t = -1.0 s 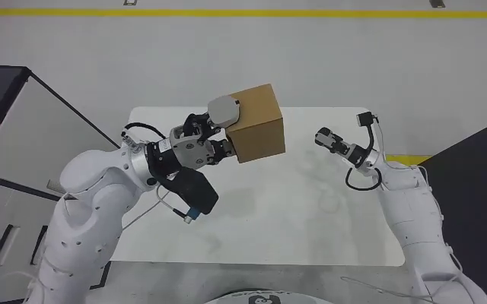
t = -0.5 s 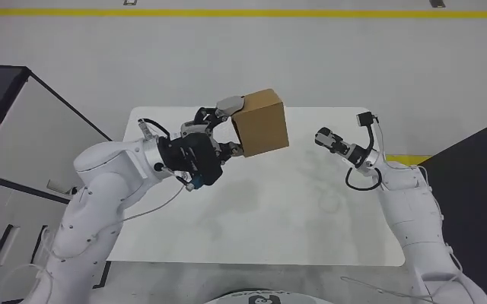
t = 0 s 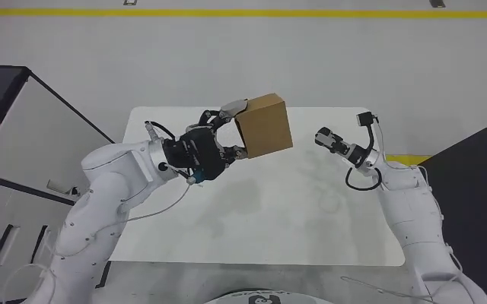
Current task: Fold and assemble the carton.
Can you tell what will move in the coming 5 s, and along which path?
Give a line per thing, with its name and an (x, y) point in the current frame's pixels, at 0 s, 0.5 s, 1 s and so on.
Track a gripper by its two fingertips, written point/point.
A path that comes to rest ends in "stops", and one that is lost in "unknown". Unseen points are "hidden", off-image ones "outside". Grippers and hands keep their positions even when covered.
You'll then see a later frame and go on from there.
brown cardboard box: (263, 126) (259, 147) (261, 148) (260, 153) (260, 157) (261, 165) (262, 173) (263, 174) stops
left gripper: (247, 103)/(255, 151) (247, 121)/(253, 170) (251, 124)/(260, 173) (250, 134)/(259, 176) (250, 139)/(259, 179) (251, 149)/(259, 185) (253, 158)/(261, 191) (255, 161)/(264, 191) (256, 163)/(264, 191) (254, 165)/(262, 192) (248, 159)/(258, 192)

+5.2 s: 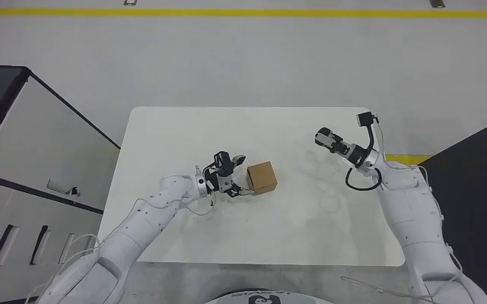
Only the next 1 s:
left gripper: (246, 157)/(256, 192) (224, 143)/(240, 181) (212, 135)/(230, 174)

